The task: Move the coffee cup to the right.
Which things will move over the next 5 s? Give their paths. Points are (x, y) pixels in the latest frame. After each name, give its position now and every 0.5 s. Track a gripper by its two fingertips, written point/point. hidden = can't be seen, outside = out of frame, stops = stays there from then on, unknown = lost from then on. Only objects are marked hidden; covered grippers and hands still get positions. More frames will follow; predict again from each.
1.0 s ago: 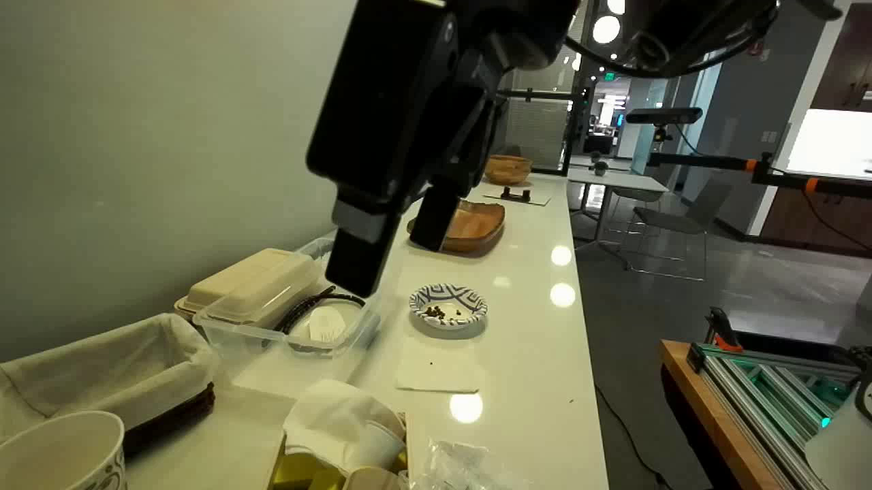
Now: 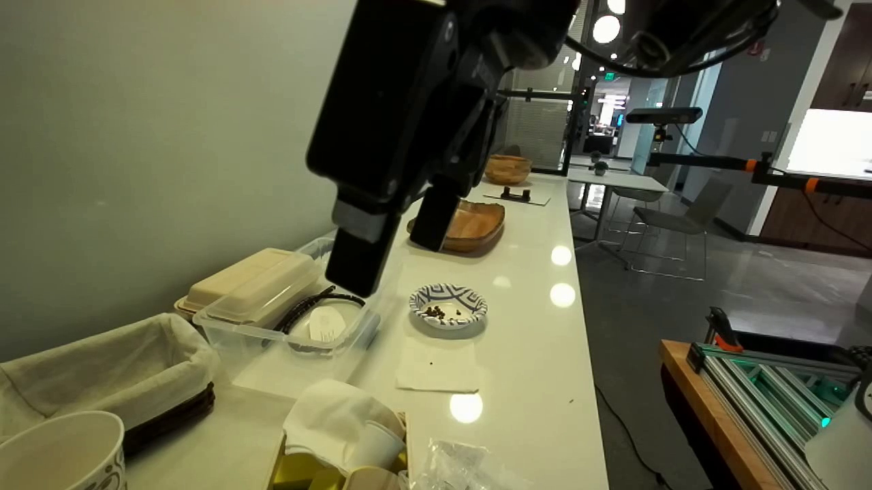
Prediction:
patterned paper coffee cup: (59, 471) (59, 471) (59, 471) (59, 471) (59, 471) (59, 471) (57, 472) (50, 475) (56, 420) (125, 333) (268, 270)
gripper: (421, 245)/(355, 285) (421, 245)/(355, 285) (386, 255)/(306, 289) (278, 323)/(167, 375) (188, 369)/(55, 431) (157, 388)/(24, 449) (141, 421)/(48, 469) (110, 439)/(92, 448) (106, 391)/(100, 393) (195, 253)/(190, 253) (355, 160)/(352, 159)

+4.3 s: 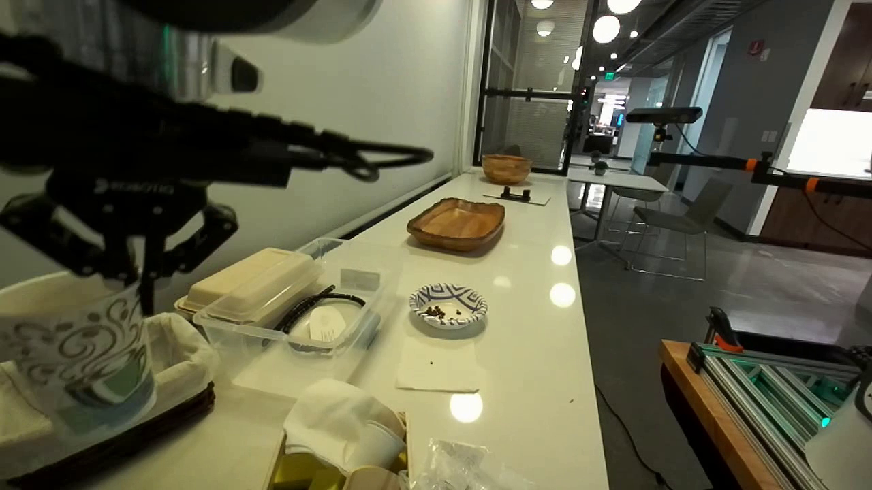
patterned paper coffee cup: (78, 354) (221, 291) (364, 229) (497, 171) (499, 182) (497, 193) (484, 215) (470, 243) (465, 255) (463, 258) (461, 261)
gripper: (148, 308)/(142, 309) (301, 179)/(297, 178) (449, 150)/(447, 149) (520, 161)/(518, 161) (518, 164)/(516, 164) (523, 184)/(521, 184) (501, 204)/(499, 203) (488, 236)/(486, 236) (484, 246)/(480, 245) (503, 214)/(476, 209) (520, 151)/(476, 150)

